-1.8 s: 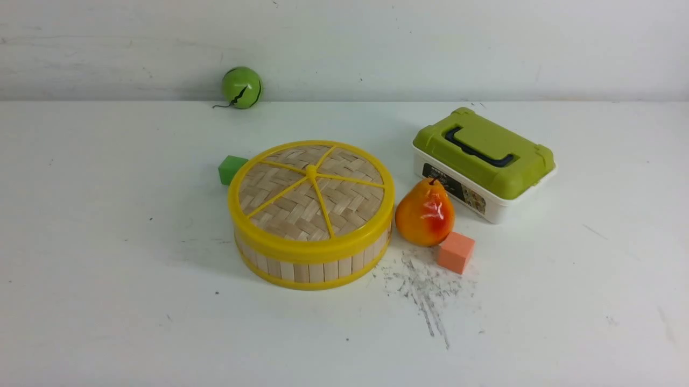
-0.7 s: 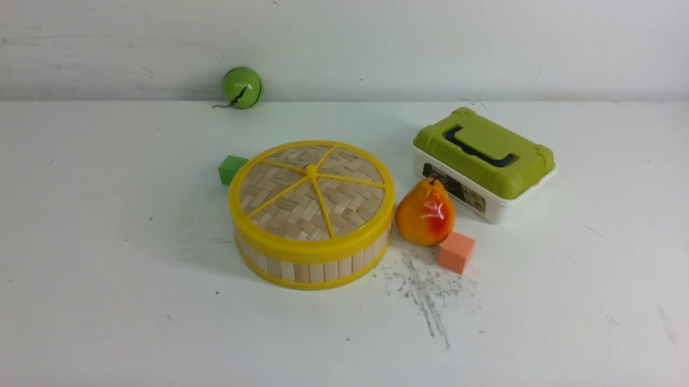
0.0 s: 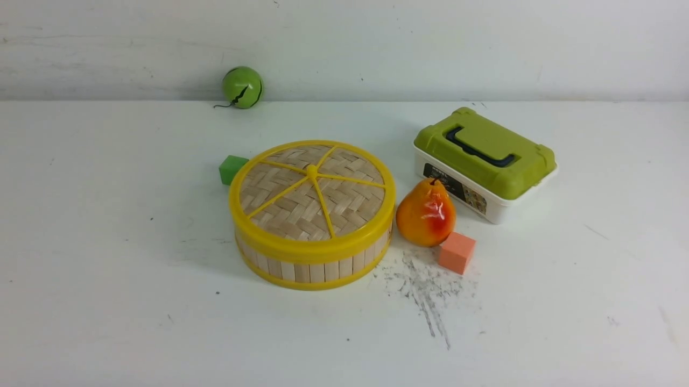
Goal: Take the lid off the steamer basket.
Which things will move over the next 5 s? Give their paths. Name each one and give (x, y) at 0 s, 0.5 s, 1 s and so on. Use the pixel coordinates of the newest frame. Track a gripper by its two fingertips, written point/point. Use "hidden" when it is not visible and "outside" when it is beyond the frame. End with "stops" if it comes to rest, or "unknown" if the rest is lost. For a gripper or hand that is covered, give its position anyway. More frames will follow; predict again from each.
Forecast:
robot's left gripper: outside outside outside outside outside outside (227, 257)/(227, 257) (280, 168)/(280, 168) (311, 157)/(329, 161) (302, 168)/(330, 173) (309, 170)/(318, 172)

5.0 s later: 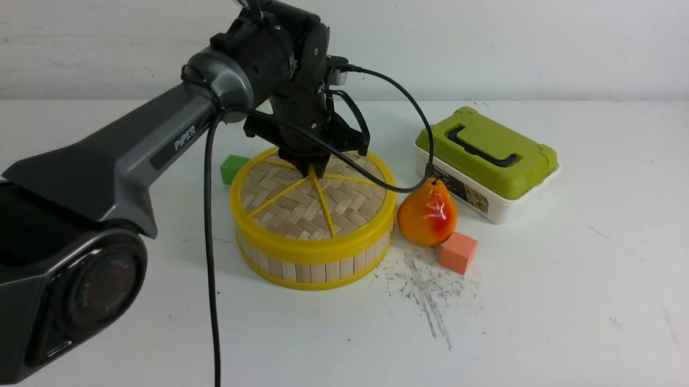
yellow-rimmed woven steamer lid: (312, 196) (228, 96) (111, 102) (122, 233) (135, 243) stops
robot's left gripper: (309, 170)/(318, 172) (265, 55)/(276, 56) (69, 74)/(82, 73) (119, 211)/(129, 209) (125, 218)/(138, 215) (89, 61)/(105, 56) outside (60, 319)/(60, 319) outside outside outside

